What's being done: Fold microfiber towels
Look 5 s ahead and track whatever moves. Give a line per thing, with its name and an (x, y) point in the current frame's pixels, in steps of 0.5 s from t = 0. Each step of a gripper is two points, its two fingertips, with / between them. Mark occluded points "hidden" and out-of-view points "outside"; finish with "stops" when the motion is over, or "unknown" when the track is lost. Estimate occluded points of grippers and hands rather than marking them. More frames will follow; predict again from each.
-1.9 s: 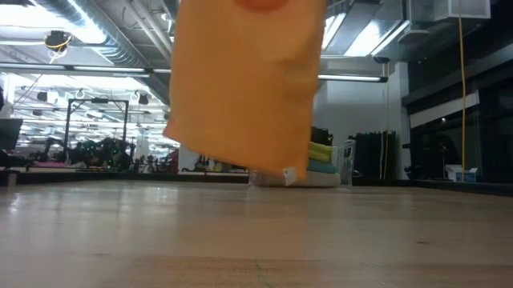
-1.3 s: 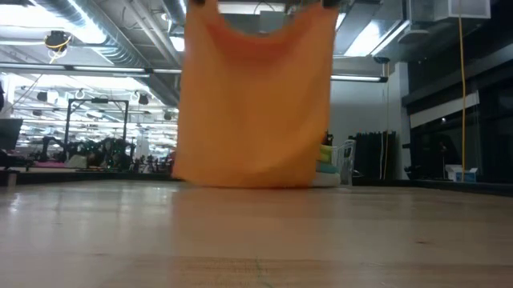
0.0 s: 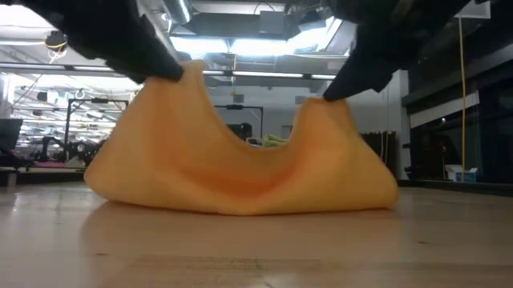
orange microfiber towel: (240, 164) (235, 166) (231, 178) (229, 185) (229, 187) (230, 187) (232, 188) (279, 199) (347, 206) (375, 206) (375, 206)
robot's left gripper: (178, 76)/(178, 76) (185, 109)/(185, 109) (173, 148)/(174, 150) (165, 129)/(170, 133) (160, 120)/(163, 118) (152, 116)/(153, 113) (157, 112)/(159, 110) (156, 112)/(159, 111) (158, 111)/(161, 109) (163, 106)/(165, 102) (162, 107)/(164, 103)
robot's right gripper: (328, 93)/(328, 93) (308, 115)/(308, 115) (302, 160)/(305, 158) (301, 129)/(307, 128) (287, 126)/(289, 131) (249, 149)/(255, 153) (128, 172)/(138, 173) (272, 240)/(271, 240) (458, 120)/(446, 117) (414, 106)/(419, 103) (336, 158)/(339, 161)

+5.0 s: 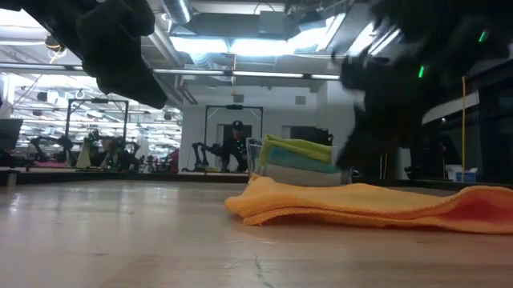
orange microfiber towel: (375, 206) (291, 199) (275, 197) (269, 197) (269, 197) (266, 194) (252, 181) (239, 169) (227, 160) (225, 170) (222, 180)
robot's left gripper: (162, 107)/(164, 103) (162, 107)/(164, 102) (182, 87)/(182, 75) (207, 111)/(202, 95) (217, 176)/(207, 171) (206, 209)/(197, 219) (200, 227)/(198, 231) (165, 193)/(165, 193) (156, 125)/(156, 125) (180, 140)/(180, 140) (185, 151)/(183, 156)
robot's right gripper: (336, 158)/(339, 161) (265, 199)/(269, 198) (280, 122)/(283, 123) (372, 95)/(369, 99) (375, 154)/(362, 152) (366, 218)/(346, 199) (346, 209)/(343, 205) (356, 168)/(356, 168) (305, 114)/(305, 114) (269, 129)/(269, 129) (267, 158)/(270, 155)

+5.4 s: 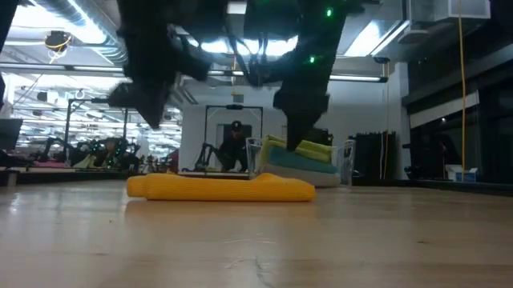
orange microfiber towel: (220, 188) (220, 188) (220, 188) (220, 188) (230, 187) (257, 137) (278, 113) (289, 129) (293, 136) stops
robot's left gripper: (160, 123)/(157, 131) (100, 77)/(95, 79) (121, 75)/(119, 73) (116, 87)/(114, 86) (116, 87)/(115, 86) (117, 86)/(115, 86) (119, 86)/(117, 85) (125, 84)/(123, 84) (132, 81)/(131, 81) (141, 77)/(141, 76) (155, 70)/(156, 68)
robot's right gripper: (290, 150)/(292, 145) (299, 129)/(295, 131) (226, 116)/(228, 119) (209, 202)/(215, 182) (216, 210)/(221, 202) (254, 124)/(255, 124) (281, 58)/(282, 57) (287, 114)/(288, 113) (291, 123)/(294, 121) (290, 80)/(294, 83) (288, 138)/(298, 139)

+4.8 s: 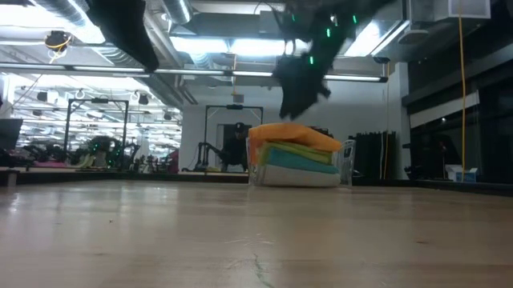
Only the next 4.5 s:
robot's left gripper: (154, 71)/(155, 69) (160, 68)/(161, 66) (134, 49)/(135, 47) (140, 57)/(139, 56) (131, 44)/(131, 44) (120, 79)/(120, 79) stops
robot's right gripper: (280, 112)/(290, 114) (285, 124)/(295, 126) (333, 17)/(334, 32) (360, 37)/(355, 55) (383, 66)/(380, 78) (393, 100)/(389, 107) stops

